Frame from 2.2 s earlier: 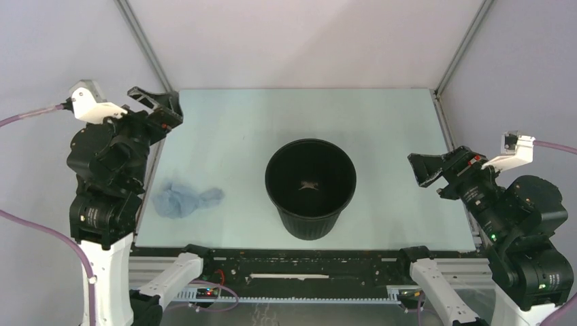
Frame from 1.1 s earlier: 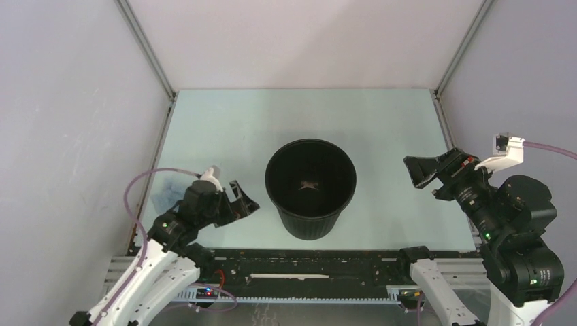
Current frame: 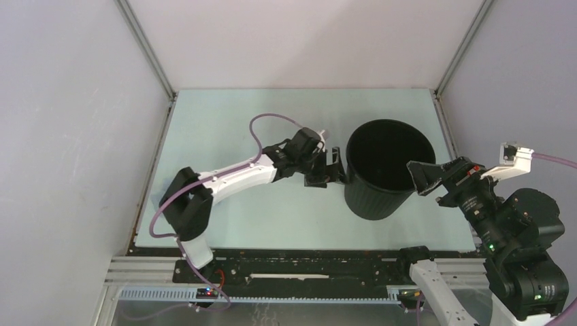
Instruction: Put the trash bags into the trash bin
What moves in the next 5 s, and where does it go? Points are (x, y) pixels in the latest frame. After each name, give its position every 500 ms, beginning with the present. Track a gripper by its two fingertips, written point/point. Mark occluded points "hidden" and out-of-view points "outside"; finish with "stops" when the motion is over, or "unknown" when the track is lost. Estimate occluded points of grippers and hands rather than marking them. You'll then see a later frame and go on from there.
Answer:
light blue plastic bag: (184, 200) (184, 200) (184, 200) (199, 200) (227, 176) (256, 133) (265, 100) (272, 91) (301, 124) (316, 155) (313, 159)
robot's left gripper: (327, 185)/(347, 182) (250, 169)/(275, 163) (152, 207)/(170, 185) (184, 199)/(190, 192) (222, 169)/(222, 169) (246, 131)/(246, 130) (245, 106)/(245, 106) (251, 92)/(251, 92) (241, 128)/(247, 119) (252, 165)/(263, 151) (275, 172)/(279, 155)
robot's right gripper: (411, 160)/(435, 166) (411, 160)/(436, 166) (406, 162)/(431, 166) (398, 167)/(421, 167) (359, 150)/(379, 145) (292, 176)/(312, 160) (319, 142)/(335, 141) (307, 118)/(313, 132) (327, 114)/(327, 114) (313, 138)/(313, 138) (319, 135)/(319, 135)

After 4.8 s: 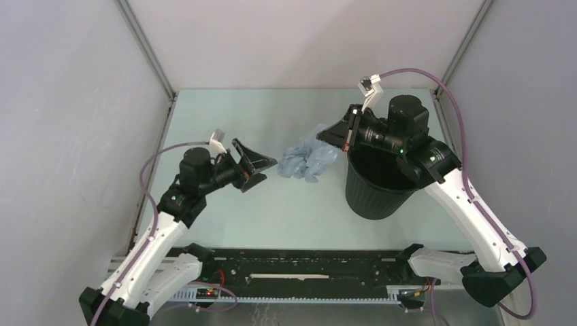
light blue plastic bag: (309, 156) (316, 163) (316, 159) (320, 159) (319, 158) (315, 158) (272, 181) (262, 149) (257, 139) (268, 150) (260, 139)
robot's left gripper: (266, 175)/(276, 161) (287, 176)/(292, 158) (291, 179)/(293, 159) (296, 167)/(295, 154) (295, 163)/(295, 154) (290, 159)/(290, 159) (233, 171)/(233, 171) (237, 139)/(237, 139) (222, 160)/(222, 160) (226, 123)/(226, 123) (232, 164)/(232, 164)
robot's right gripper: (318, 135)/(318, 135) (319, 134)/(319, 134) (320, 132)/(320, 132) (320, 131)/(320, 131) (320, 131)/(320, 131) (322, 134)/(322, 134) (311, 172)/(311, 172) (293, 145)/(293, 145) (302, 150)/(302, 150) (306, 138)/(306, 138) (302, 153)/(302, 153)

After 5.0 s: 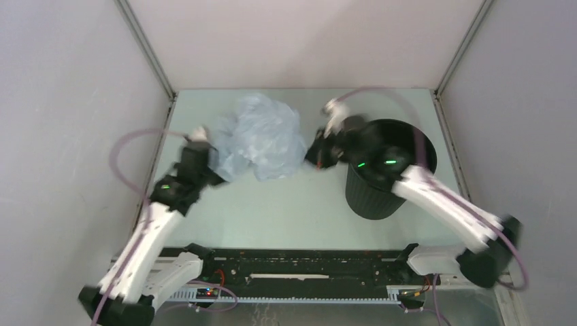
light blue plastic bag: (260, 139) (259, 90) (265, 150) (243, 86) (260, 174) (261, 67) (251, 94) (250, 71) (242, 134) (263, 154) (268, 129)
robot's left gripper: (233, 168)/(233, 168) (221, 85)/(221, 85) (233, 189)/(233, 189) (210, 68)/(210, 68) (231, 209)/(231, 209) (213, 48)/(213, 48) (236, 208)/(236, 208) (216, 88)/(216, 88) (225, 147)/(225, 147) (219, 137)/(219, 137) (226, 158)/(226, 158)
robot's right gripper: (301, 158)/(301, 158) (299, 80)/(299, 80) (302, 187)/(302, 187) (292, 78)/(292, 78) (318, 206)/(318, 206) (296, 57)/(296, 57) (311, 194)/(311, 194) (298, 87)/(298, 87) (314, 134)/(314, 134) (316, 132)/(316, 132) (317, 154)/(317, 154)

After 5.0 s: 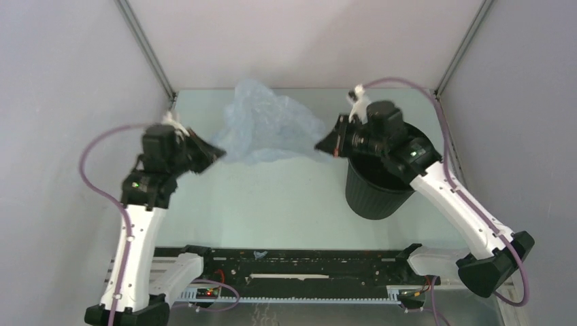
light blue plastic bag: (269, 127) (263, 155) (259, 168) (260, 171) (261, 170) (263, 169) (262, 170) stops
robot's left gripper: (224, 151)/(224, 151) (214, 150)/(214, 150) (202, 147)/(202, 147) (213, 149)/(213, 149) (214, 144)/(214, 144) (216, 143)/(216, 143) (216, 145)/(216, 145) (216, 147)/(216, 147) (217, 149)/(217, 149) (215, 152)/(215, 152) (217, 164)/(217, 164)
robot's right gripper: (316, 148)/(316, 148) (316, 152)/(316, 152) (316, 148)/(316, 148) (314, 155)/(314, 155) (317, 158)/(322, 158) (315, 161)/(334, 160) (322, 150)/(344, 145) (267, 206)/(280, 193) (278, 198)/(291, 186) (260, 222)/(271, 215) (254, 244)/(267, 242)

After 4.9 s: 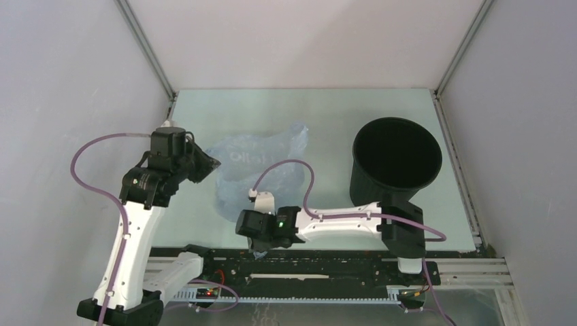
black trash bin: (394, 166) (394, 166) (394, 166) (394, 166) (394, 166) (394, 166) (394, 166) (394, 166) (394, 166) (355, 165) (324, 164)
light blue plastic bag: (259, 173) (258, 173) (257, 174) (255, 174) (255, 175) (259, 176) (263, 174) (261, 171) (243, 169) (194, 166) (152, 169)
small blue plastic scrap: (260, 255) (260, 255) hidden hidden hidden hidden (271, 142) hidden hidden hidden hidden
robot's left gripper: (218, 162)/(218, 162) (215, 168)/(215, 168) (214, 169)/(214, 169) (211, 169)/(211, 169) (212, 168)/(212, 168) (227, 164)/(227, 164) (229, 159)/(229, 159) (227, 160)/(227, 160) (204, 143)/(204, 143) (163, 134)/(163, 134) (99, 127)/(99, 127)
robot's right gripper: (253, 243)/(265, 240) (257, 248)/(269, 249) (260, 252)/(271, 253) (265, 250)/(265, 250) (263, 233)/(263, 233) (266, 148)/(267, 148) (260, 155)/(280, 149) (339, 131)/(365, 129) (351, 174)/(369, 170) (325, 176)/(326, 175) (273, 175)/(284, 168)

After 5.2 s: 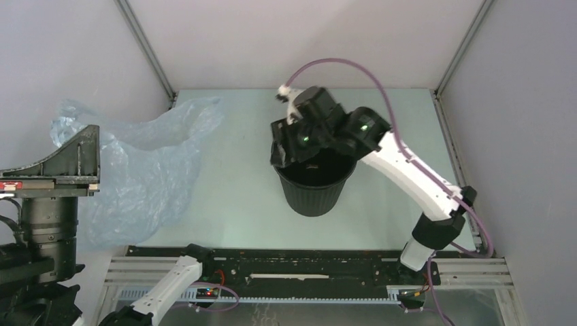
light blue plastic bag: (137, 173) (156, 174) (192, 173) (206, 162) (217, 147) (277, 124) (322, 110) (327, 122) (325, 131) (326, 130) (321, 130)
robot's left gripper: (96, 120)/(96, 120) (122, 111)/(122, 111) (154, 107)/(154, 107) (162, 99)/(162, 99) (169, 93)/(169, 93) (242, 44)/(242, 44) (283, 77)/(283, 77) (285, 85)/(285, 85) (284, 101)/(284, 101) (284, 102)/(284, 102) (279, 103)/(279, 103)
robot's right gripper: (274, 160)/(290, 154) (253, 96)/(268, 106) (266, 118)/(286, 131) (311, 125)/(324, 143) (306, 113)/(306, 113) (380, 79)/(380, 79) (394, 114)/(394, 114) (405, 118)/(405, 118) (408, 122)/(424, 129) (389, 87)/(408, 88) (302, 122)/(314, 121)

